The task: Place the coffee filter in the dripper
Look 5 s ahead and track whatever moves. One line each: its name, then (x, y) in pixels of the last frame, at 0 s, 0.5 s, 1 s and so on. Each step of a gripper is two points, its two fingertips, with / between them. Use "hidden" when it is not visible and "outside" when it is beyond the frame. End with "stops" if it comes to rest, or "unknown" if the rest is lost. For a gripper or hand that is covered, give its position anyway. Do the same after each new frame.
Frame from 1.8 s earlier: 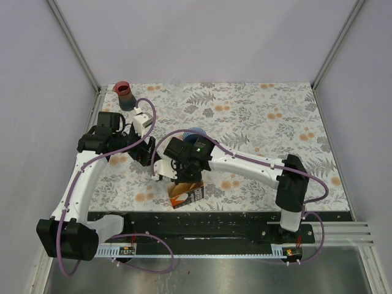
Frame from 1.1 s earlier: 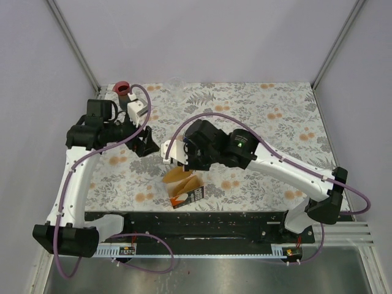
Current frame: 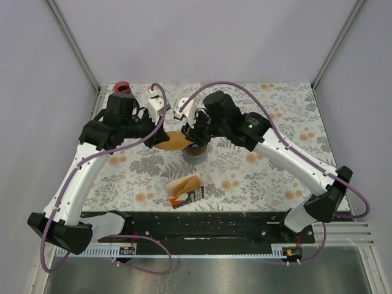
brown paper coffee filter: (173, 141) (185, 117) (191, 120) (191, 123) (192, 127) (193, 130) (191, 130) (192, 132) (193, 133) (193, 136) (193, 137)
robot's left gripper: (169, 138)/(169, 138) (180, 120)/(180, 120) (187, 124)/(187, 124) (189, 125)/(189, 125) (188, 132)/(188, 132) (186, 132)/(186, 132) (186, 133)/(186, 133) (187, 133)/(187, 133) (178, 130)/(186, 131) (169, 124)/(182, 125) (167, 127)/(178, 126)
robot's right gripper: (186, 138)/(189, 130) (202, 120)/(216, 109) (197, 116)/(213, 109) (194, 119)/(209, 116) (199, 126)/(206, 125) (200, 131)/(209, 129) (197, 123)/(210, 116) (193, 127)/(193, 127) (197, 135)/(197, 135) (193, 139)/(193, 139) (194, 146)/(194, 146)

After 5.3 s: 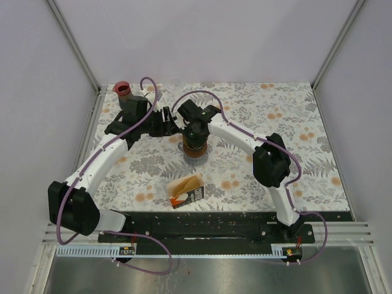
robot's left gripper: (169, 131)/(180, 130) (173, 130)/(181, 130) (171, 134)/(179, 133) (175, 147)/(184, 145) (180, 146)/(186, 145) (176, 142)/(182, 140) (181, 142)/(184, 141) (180, 142)/(184, 141) (177, 138)/(185, 137) (170, 130)/(180, 128) (140, 121)/(153, 118)
robot's right gripper: (195, 149)/(195, 149) (196, 148)/(196, 148) (195, 149)/(195, 149) (194, 148)/(194, 148) (193, 147)/(193, 147) (193, 147)/(193, 147) (192, 146)/(192, 146) (192, 136)/(192, 136) (193, 138)/(197, 133) (182, 169)/(183, 157) (177, 183)/(176, 172)

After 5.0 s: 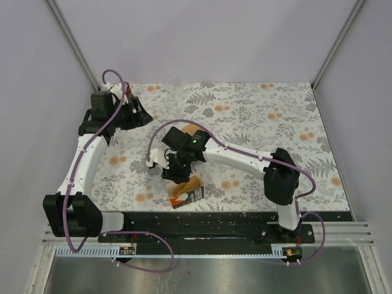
brown paper coffee filter: (186, 186) (184, 186) (183, 158) (210, 143) (244, 132) (261, 127) stops
orange coffee filter box: (186, 191) (183, 190) (179, 163) (205, 148) (241, 136) (258, 130) stops
dark carafe with red rim: (125, 96) (125, 96) (125, 96) (125, 96) (125, 96) (125, 96) (125, 96) (125, 96) (126, 97) (130, 100) (140, 130)
robot's left gripper: (140, 121)/(152, 118) (136, 123)/(148, 119) (136, 124)/(149, 121) (136, 116)/(149, 113) (132, 108)/(146, 106) (115, 97)/(132, 100) (117, 88)/(133, 94) (124, 86)/(137, 92) (127, 88)/(139, 92) (136, 93)/(136, 93) (144, 123)/(144, 123)
robot's right gripper: (177, 183)/(176, 173) (177, 179)/(177, 179) (171, 154)/(171, 154) (219, 104)/(219, 104) (265, 111)/(265, 111) (267, 120)/(267, 120) (262, 121)/(267, 121) (262, 118)/(269, 117) stops

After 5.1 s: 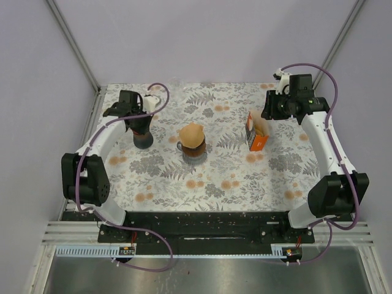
dark carafe with red rim: (141, 135) (151, 148) (156, 147) stops
clear glass dripper: (176, 88) (176, 88) (176, 88) (176, 88) hidden hidden hidden hidden (162, 99) (155, 123) (153, 132)
robot's left gripper: (148, 130)/(148, 131) (157, 145)/(157, 146) (158, 138)/(166, 149) (165, 77)/(179, 91) (166, 82)/(175, 98) (173, 87)/(177, 103) (175, 97)/(176, 101) (173, 97)/(174, 98) (155, 88)/(156, 89) (156, 132)/(156, 133) (156, 131)/(156, 133)
robot's right gripper: (262, 116)/(269, 115) (261, 116)/(269, 115) (260, 116)/(268, 116) (259, 117)/(267, 116) (257, 119)/(266, 119) (258, 121)/(267, 120) (258, 124)/(267, 123) (257, 124)/(265, 123) (255, 122)/(264, 121) (252, 122)/(261, 120) (252, 122)/(261, 121)

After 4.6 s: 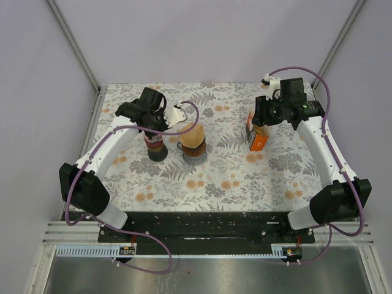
brown paper coffee filter: (260, 127) (260, 127) (260, 127) (260, 127) (260, 127) (260, 127) (259, 126) (242, 109) (210, 112) (176, 134) (175, 138)
robot's left gripper: (156, 132)/(156, 133) (155, 133)/(155, 134) (154, 138)/(155, 139) (152, 132)/(159, 146) (151, 118)/(164, 137) (148, 121)/(162, 138) (148, 122)/(162, 139) (149, 122)/(163, 139) (143, 112)/(158, 129) (153, 125)/(160, 141) (160, 132)/(163, 141)
robot's right gripper: (252, 122)/(261, 120) (252, 123)/(261, 121) (252, 123)/(261, 121) (254, 123)/(263, 121) (259, 126)/(262, 125) (260, 130)/(263, 129) (261, 131)/(261, 131) (264, 107)/(264, 107) (214, 113)/(214, 113) (188, 135)/(188, 135) (186, 136)/(186, 136)

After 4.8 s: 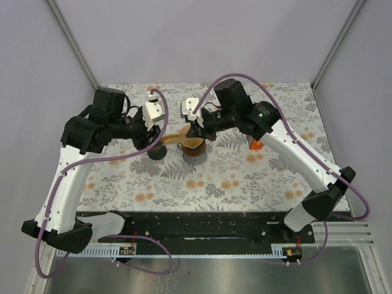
brown paper coffee filter: (175, 138) (175, 138) (174, 138) (171, 135) (166, 128) (157, 126) (147, 124) (144, 114) (141, 113) (143, 114) (147, 122)
robot's left gripper: (159, 132)/(163, 142) (159, 128)/(164, 144) (160, 129)/(163, 137) (167, 140)/(168, 141) (162, 131)/(162, 131) (157, 128)/(157, 128) (145, 121)/(145, 121) (135, 117)/(135, 117) (134, 119)/(134, 119) (131, 118)/(134, 117) (124, 117)/(137, 117)
robot's right gripper: (187, 136)/(187, 136) (186, 136)/(186, 136) (186, 136)/(186, 136) (186, 136)/(186, 136) (180, 139)/(180, 118) (166, 139)/(165, 128) (163, 138)/(163, 125) (149, 110)/(164, 98) (141, 105)/(156, 101) (150, 108)/(150, 108) (151, 116)/(151, 116)

